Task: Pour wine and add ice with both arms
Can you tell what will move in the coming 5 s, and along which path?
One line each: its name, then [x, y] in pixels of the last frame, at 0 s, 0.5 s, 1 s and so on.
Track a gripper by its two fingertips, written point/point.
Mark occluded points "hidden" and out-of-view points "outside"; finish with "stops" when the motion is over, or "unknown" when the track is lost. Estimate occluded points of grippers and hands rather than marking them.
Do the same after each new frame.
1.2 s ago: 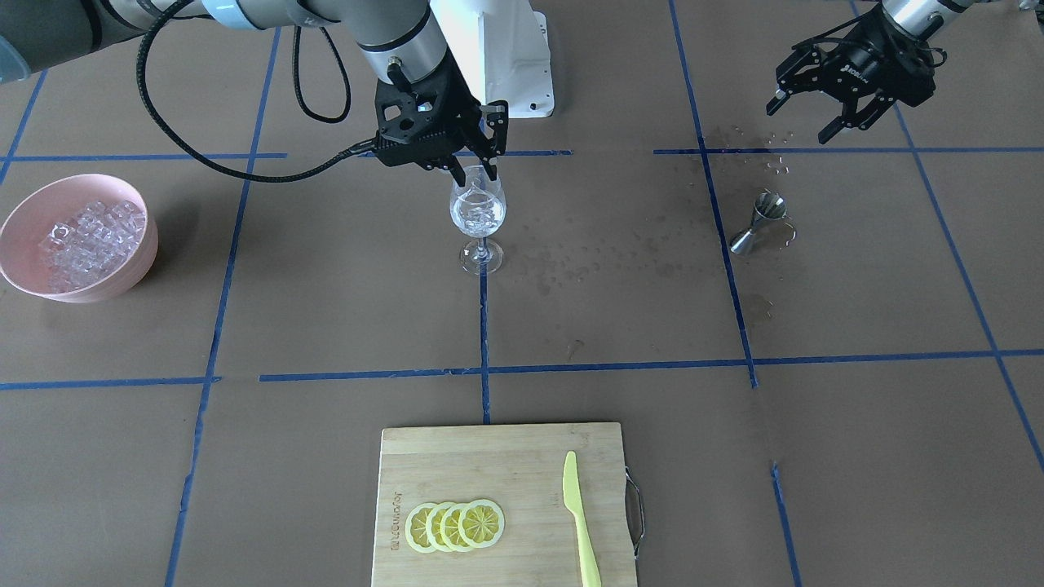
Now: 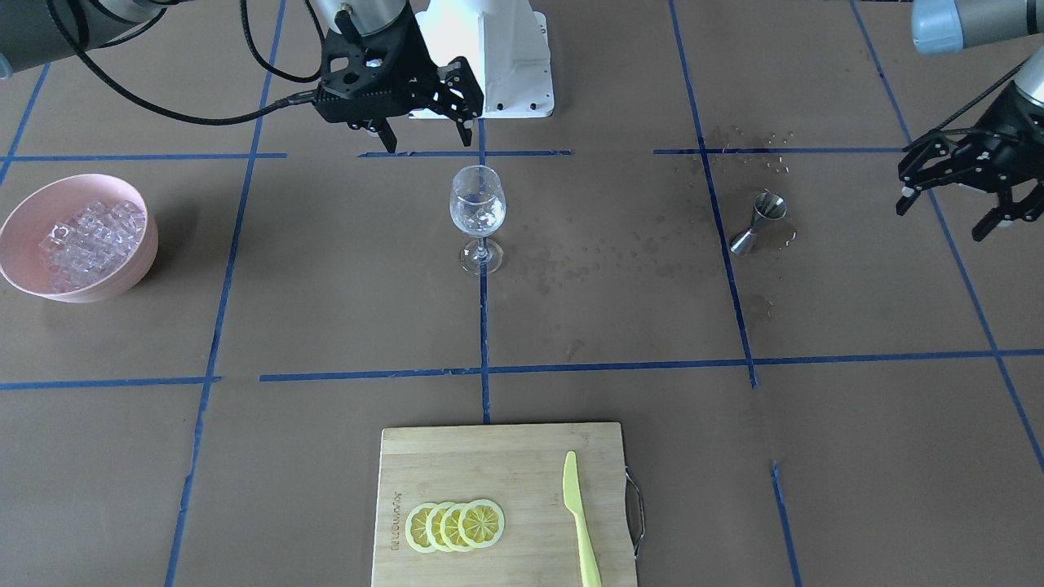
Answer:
robot's left gripper: [970, 234]/[900, 210] outside/[989, 233] outside/[1007, 236] outside/[1015, 238] outside/[1019, 239] outside/[1010, 230] outside/[1022, 220] outside outside outside outside
robot's right gripper: [471, 143]/[403, 150] [369, 161]/[292, 159] [176, 201]/[82, 207] outside outside outside outside stops

